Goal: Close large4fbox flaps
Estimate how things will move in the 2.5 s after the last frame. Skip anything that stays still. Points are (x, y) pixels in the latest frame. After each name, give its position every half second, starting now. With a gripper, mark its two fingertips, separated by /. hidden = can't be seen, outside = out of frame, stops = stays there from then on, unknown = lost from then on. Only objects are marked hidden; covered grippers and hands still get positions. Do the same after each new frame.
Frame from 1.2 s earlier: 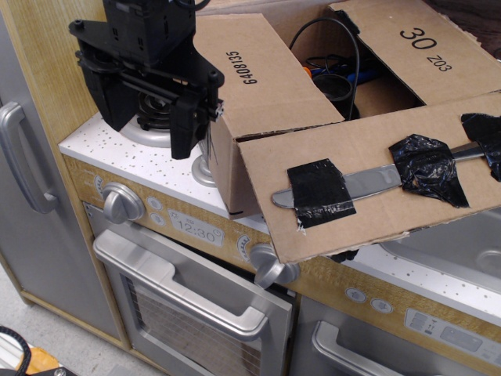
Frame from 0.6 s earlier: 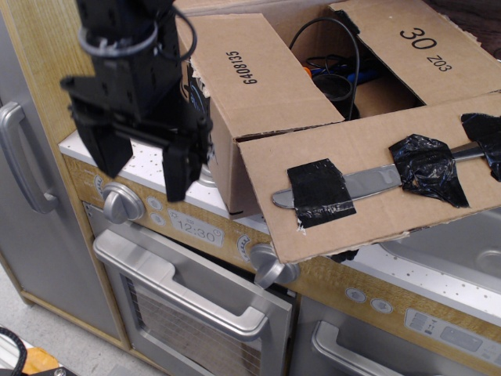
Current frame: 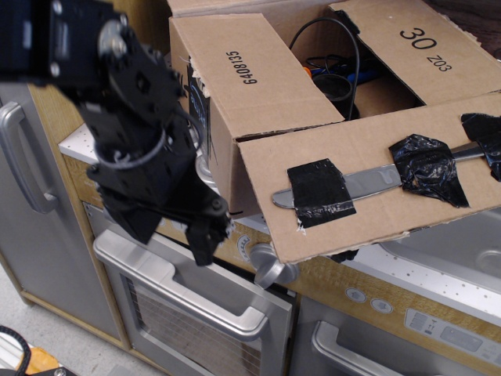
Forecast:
cardboard box flap with taped knife: (382, 175) (382, 174) (383, 170) (385, 148) (384, 104) (375, 65)
black robot gripper: (143, 243)/(204, 265) (190, 268)/(249, 294) (230, 262)/(289, 296) (241, 208)/(301, 251) (238, 105)/(295, 156) (225, 33)/(271, 86)

